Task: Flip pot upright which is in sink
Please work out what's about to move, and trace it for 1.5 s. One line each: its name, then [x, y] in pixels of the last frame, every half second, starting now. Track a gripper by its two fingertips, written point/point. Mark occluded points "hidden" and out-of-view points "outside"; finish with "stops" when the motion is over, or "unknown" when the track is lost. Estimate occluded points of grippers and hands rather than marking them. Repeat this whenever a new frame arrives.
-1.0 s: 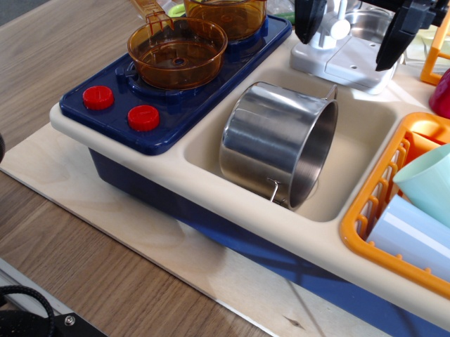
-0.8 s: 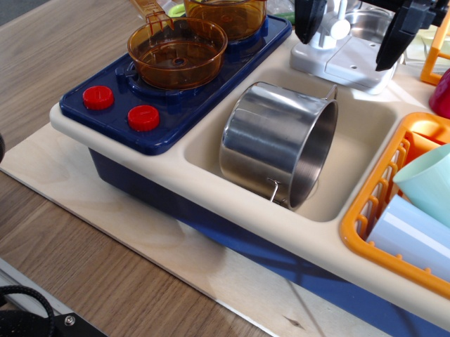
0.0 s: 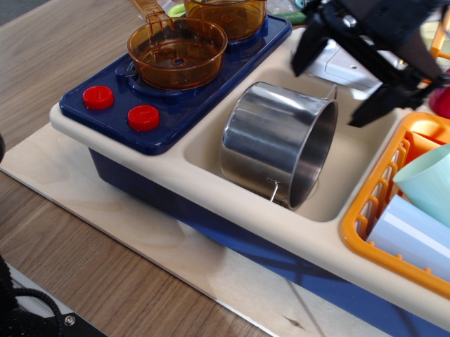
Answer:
stainless steel pot: [278, 144] [278, 144] [264, 133] [303, 146]
black robot gripper: [296, 75]/[352, 125] [264, 92]/[315, 142] [248, 86]/[276, 113] [252, 114]/[265, 122]

